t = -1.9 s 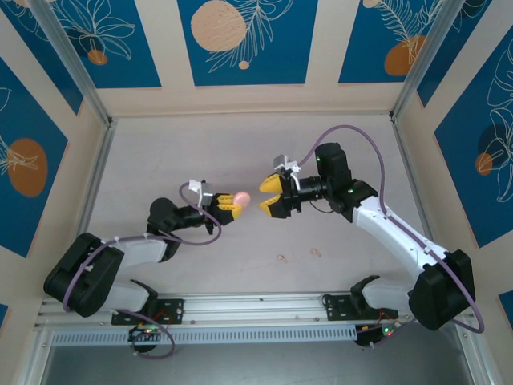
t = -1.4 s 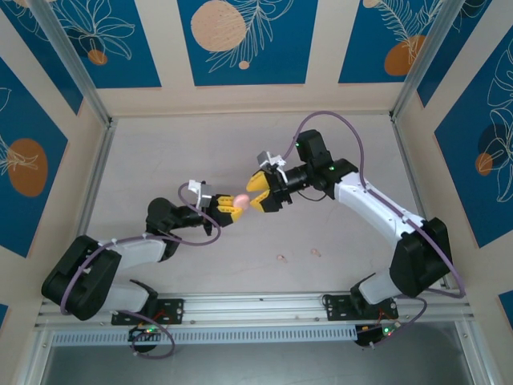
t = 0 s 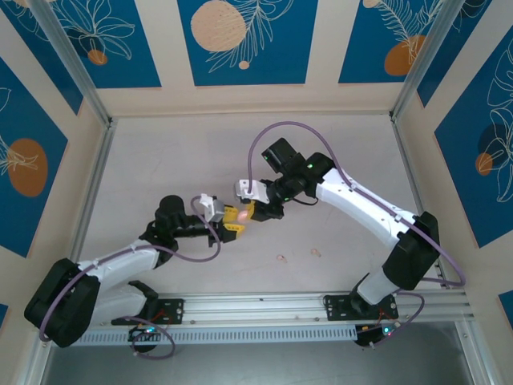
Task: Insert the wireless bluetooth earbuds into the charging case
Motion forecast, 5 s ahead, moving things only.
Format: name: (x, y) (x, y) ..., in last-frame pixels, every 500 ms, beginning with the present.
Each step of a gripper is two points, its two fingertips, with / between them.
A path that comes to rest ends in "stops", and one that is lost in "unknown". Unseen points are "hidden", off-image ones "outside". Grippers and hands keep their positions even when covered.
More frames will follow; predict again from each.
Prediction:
robot's left gripper: (243, 217)/(245, 227) (245, 221)/(245, 224) (247, 215)/(247, 219) (248, 213)/(248, 216) (246, 211)/(247, 225) (244, 218)/(246, 231) (244, 216)/(246, 227) (245, 218)/(245, 222) (245, 217)/(245, 221) (241, 218)/(242, 221) (234, 221)/(236, 224)
robot's right gripper: (249, 217)/(248, 213) (249, 221)/(248, 215) (255, 220)/(254, 207) (252, 216)/(250, 207) (254, 210)/(253, 206) (252, 220)/(251, 215) (250, 221)/(249, 217) (249, 221)/(248, 213) (251, 204)/(252, 194) (263, 199)/(266, 191) (280, 241)/(288, 236)

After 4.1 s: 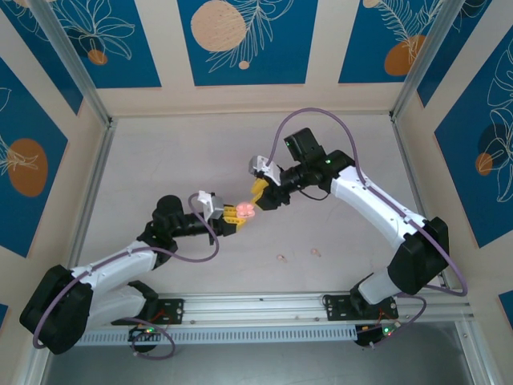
pink charging case: (244, 211) (239, 214) (234, 217) (233, 218) (234, 219) (237, 220) (241, 221) (244, 221) (247, 218) stops
robot's left gripper: (244, 216)/(245, 220) (239, 220)/(240, 223) (233, 221)/(235, 225) (232, 223)/(233, 226) (232, 223)/(233, 227) (231, 224)/(233, 227) (236, 226)/(238, 229) (244, 225)/(245, 228) (248, 223)/(249, 226) stops
robot's right gripper: (252, 202)/(253, 192) (268, 207)/(273, 200) (280, 245)/(289, 241) (276, 259)/(285, 255) (277, 260)/(285, 254) (279, 259)/(285, 255) (277, 246)/(283, 244) (264, 213)/(269, 211) (251, 211)/(255, 209) (244, 217)/(248, 214) (241, 213)/(245, 210)

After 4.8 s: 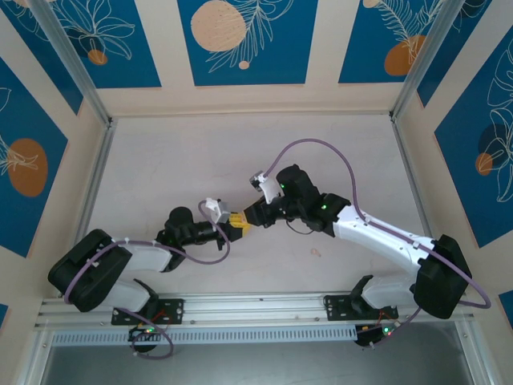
pink charging case: (246, 217) (246, 215) (247, 214) (245, 212) (234, 210) (225, 209) (223, 210) stops
robot's left gripper: (249, 221)/(250, 224) (251, 216)/(252, 219) (251, 215)/(252, 218) (247, 217)/(248, 220) (239, 215)/(241, 218) (224, 214)/(226, 217) (221, 216)/(223, 218) stops
robot's right gripper: (243, 214)/(247, 210) (242, 212)/(246, 209) (243, 209)/(248, 205) (272, 216)/(277, 215) (277, 216)/(284, 216) (254, 198)/(264, 197) (243, 199)/(252, 197) (248, 207)/(257, 204) (249, 213)/(258, 211) (251, 198)/(261, 195) (251, 208)/(259, 205)

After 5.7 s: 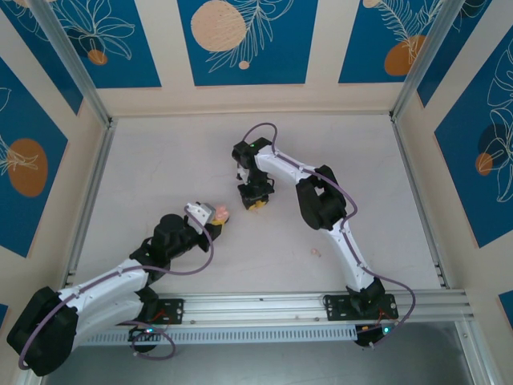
pink charging case: (221, 213) (230, 217) (237, 212) (243, 205) (244, 203) (244, 203) (243, 203) (243, 202) (242, 202) (240, 203) (237, 204)
pink earbud: (257, 210) hidden hidden hidden hidden hidden hidden hidden (250, 200) hidden hidden
robot's left gripper: (220, 218)/(223, 221) (229, 222)/(231, 225) (243, 217)/(245, 220) (247, 210)/(248, 213) (247, 208)/(249, 210) (247, 207)/(249, 209) (247, 209)/(249, 212) (249, 212)/(250, 214) (246, 207)/(247, 210) (239, 208)/(241, 211) (238, 208)/(240, 212)
robot's right gripper: (251, 209)/(257, 208) (256, 206)/(261, 205) (255, 196)/(260, 195) (246, 198)/(250, 197) (244, 199)/(248, 198) (246, 201)/(251, 199) (246, 205)/(251, 203) (243, 208)/(252, 204) (248, 202)/(260, 199) (251, 206)/(260, 208) (244, 205)/(251, 207)

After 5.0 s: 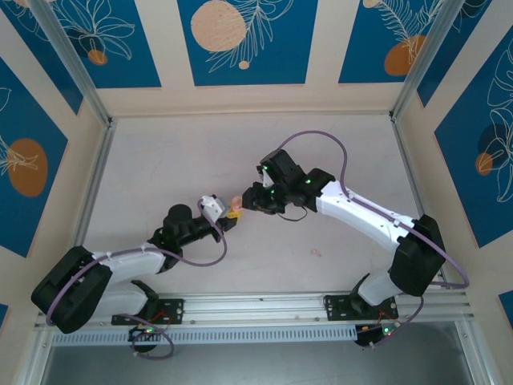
pink charging case: (237, 204) (236, 204) (236, 205) (236, 205) (238, 213) (242, 216) stops
robot's left gripper: (238, 208)/(240, 212) (237, 209)/(239, 212) (236, 209)/(239, 212) (236, 210)/(238, 214) (240, 216)/(241, 220) (244, 220)/(245, 223) stops
robot's right gripper: (244, 205)/(252, 207) (239, 206)/(245, 207) (238, 207)/(243, 208) (237, 207)/(241, 207) (239, 214)/(243, 213) (244, 219)/(247, 216) (241, 221)/(245, 217) (243, 218)/(247, 213) (246, 213)/(251, 208) (246, 217)/(251, 213) (246, 217)/(249, 213)

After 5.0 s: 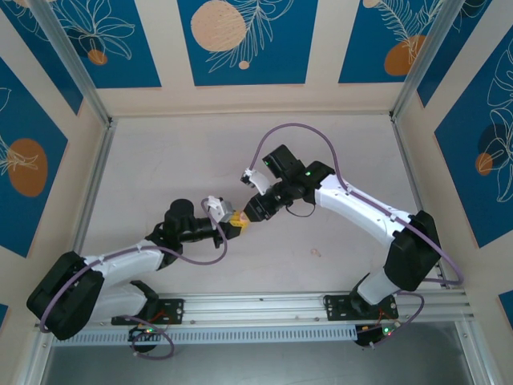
robot's right gripper: (246, 217)/(249, 213) (247, 220)/(249, 218) (250, 218)/(254, 214) (246, 215)/(252, 214) (241, 214)/(249, 214) (242, 214)/(248, 214) (244, 214)/(251, 214) (295, 234)/(305, 234) (308, 253)/(322, 252) (311, 256)/(323, 255) (314, 252)/(324, 251)

